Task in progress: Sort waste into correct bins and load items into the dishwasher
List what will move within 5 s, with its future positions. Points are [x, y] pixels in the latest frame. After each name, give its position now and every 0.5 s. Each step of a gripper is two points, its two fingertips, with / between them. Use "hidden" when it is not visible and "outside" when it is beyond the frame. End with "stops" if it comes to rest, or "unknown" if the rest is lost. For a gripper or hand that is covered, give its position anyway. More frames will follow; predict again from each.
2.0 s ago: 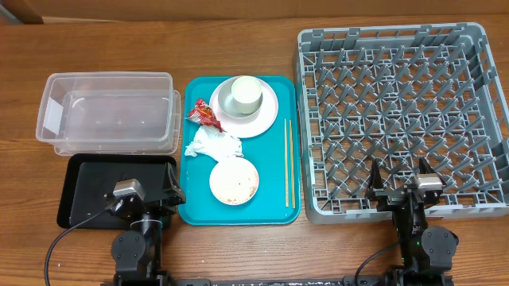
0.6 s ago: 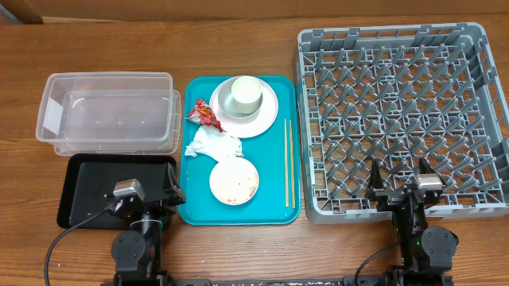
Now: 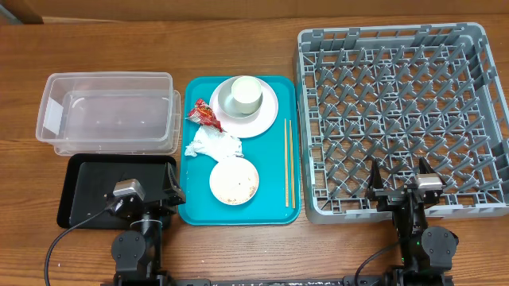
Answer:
robot's left gripper: [128, 173]/[168, 164] [128, 173]/[168, 164] [126, 170]/[166, 161] [118, 162]/[163, 159] [96, 108]/[154, 104] [126, 75]/[173, 66] [190, 101]/[190, 101] [209, 123]/[223, 120] [194, 115]/[212, 107] [198, 119]/[212, 111] [205, 131]/[221, 122]

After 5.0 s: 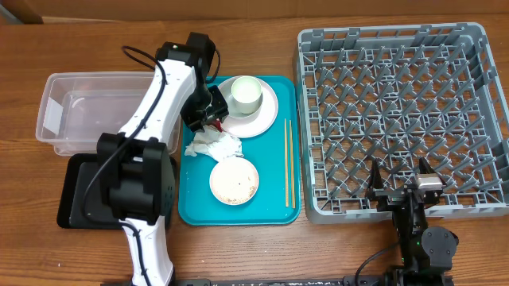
red snack wrapper: [204, 116] [206, 117] [210, 119] [173, 105] [126, 88] [129, 110] [132, 121] stops
robot's left gripper: [205, 131]/[221, 122] [216, 131]/[221, 128] [221, 131]/[221, 131] [206, 94]/[206, 94] [135, 100]/[135, 100] [138, 121]/[138, 121] [138, 124]/[138, 124] [141, 120]/[141, 120] [204, 142]/[204, 142] [211, 141]/[224, 139] [210, 137]/[226, 135]

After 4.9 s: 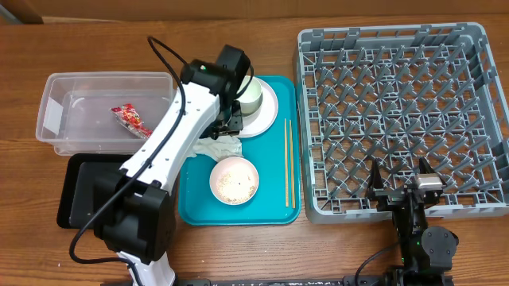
red snack wrapper: [132, 121] [132, 121] [132, 121] [132, 121] [132, 121] [132, 121] [132, 121] [132, 121] hidden [125, 123] [121, 123]
crumpled white napkin: [214, 140] [214, 140] [214, 140] [214, 141] [215, 142] [216, 143] [213, 106] [157, 104] [144, 122] stops
robot's left gripper: [210, 134]/[226, 132] [209, 147]/[228, 145] [209, 149]/[232, 145] [213, 153]/[233, 149] [220, 153]/[231, 151] [224, 158]/[224, 158] [215, 105]/[216, 105] [147, 105]/[147, 105] [141, 124]/[145, 122] [142, 117]/[146, 115] [188, 130]/[188, 130]

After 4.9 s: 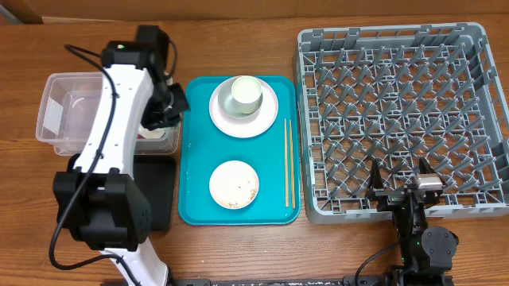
small pale pink bowl: [234, 184] [234, 184] [234, 184] [234, 184] [234, 184] [234, 184] [231, 180] [228, 175] [217, 173] [197, 170] [163, 166]
leftover white rice: [235, 188] [235, 188] [235, 188] [235, 188] [235, 188] [235, 188] [232, 184] [229, 179] [218, 175] [197, 171] [162, 168]
robot's left gripper: [178, 126]/[178, 126] [238, 149]/[239, 149] [262, 176]/[267, 177] [256, 180]/[266, 182] [251, 190]/[262, 191] [256, 189]/[260, 190] [252, 187]/[253, 187] [252, 185]/[252, 185] [236, 178]/[236, 178] [222, 169]/[222, 169] [183, 157]/[183, 157]

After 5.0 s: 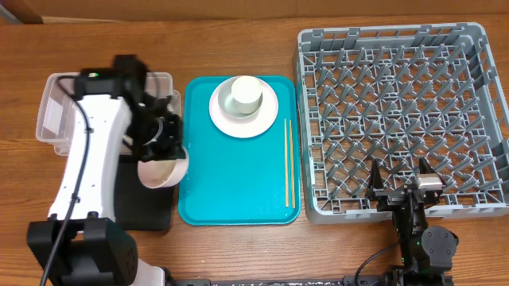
small pale pink bowl: [163, 166] [150, 170] [136, 163] [121, 157] [104, 158] [103, 160] [105, 160] [105, 158] [104, 156] [120, 154] [170, 146]
leftover white rice: [162, 168] [145, 174] [133, 182] [122, 191] stops
robot's left gripper: [183, 157]/[183, 157] [159, 157]/[159, 156] [134, 153]/[134, 152] [116, 148]/[116, 148] [99, 151]/[99, 151] [99, 152]/[99, 152] [100, 152]/[100, 152] [99, 151]/[98, 150] [97, 149]/[97, 149] [108, 149]/[108, 149] [174, 131]/[174, 131]

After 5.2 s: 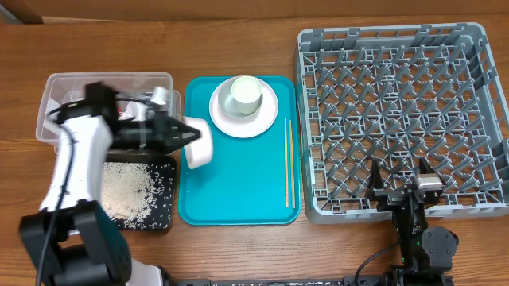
small pale pink bowl: [196, 142] [203, 151] [209, 157] stops
robot's left gripper: [203, 135]/[203, 135] [233, 160]/[233, 160] [230, 158]/[230, 158] [232, 156]/[232, 156] [235, 158]/[237, 158] [223, 146]/[235, 144] [205, 84]/[226, 76] [135, 100]/[168, 74] stops
robot's right gripper: [374, 162]/[419, 159] [374, 162]/[419, 159] [374, 162]/[419, 159] [374, 162]/[419, 159] [373, 161]/[415, 159] [401, 143]/[447, 140] [320, 138]/[354, 143] [251, 171]/[287, 160] [260, 159]/[273, 155] [276, 152]/[277, 152] [276, 161]/[286, 160]

